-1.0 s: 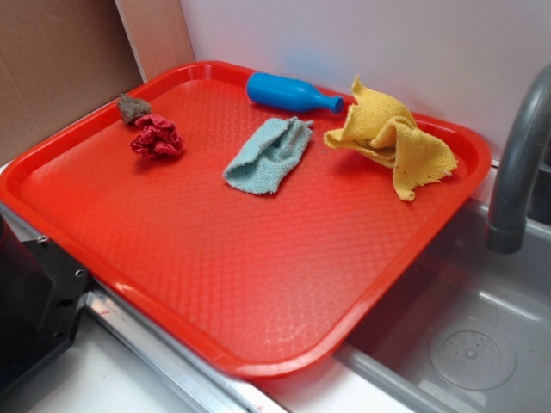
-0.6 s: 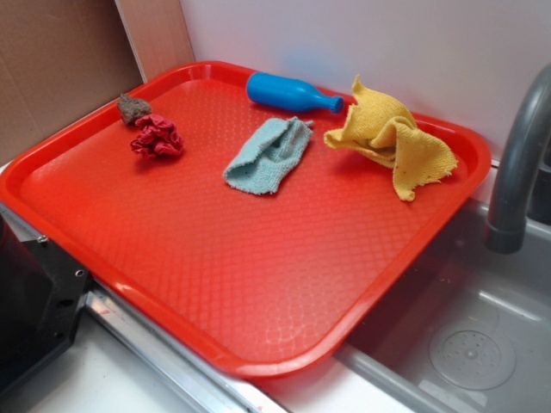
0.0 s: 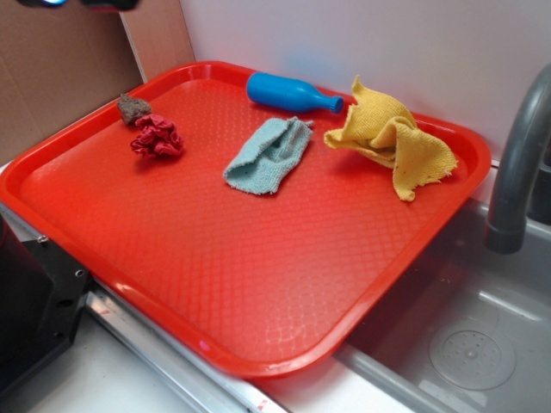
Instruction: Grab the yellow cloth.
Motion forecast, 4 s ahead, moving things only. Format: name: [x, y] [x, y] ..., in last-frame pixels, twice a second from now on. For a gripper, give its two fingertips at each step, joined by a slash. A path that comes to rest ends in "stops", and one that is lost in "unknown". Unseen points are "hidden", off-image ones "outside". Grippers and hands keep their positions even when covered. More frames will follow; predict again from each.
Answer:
yellow cloth: [393, 139] [393, 139] [395, 141] [397, 147] [400, 153] [395, 158] [360, 140] [274, 89] [190, 71]
robot's right gripper: [72, 8]/[128, 9] [203, 45]/[269, 38] [295, 80]/[363, 75] [359, 114]/[425, 119] [378, 140]/[434, 149] [387, 144]/[416, 149] [358, 124]/[378, 128] [279, 64]/[298, 67] [176, 61]/[195, 62]

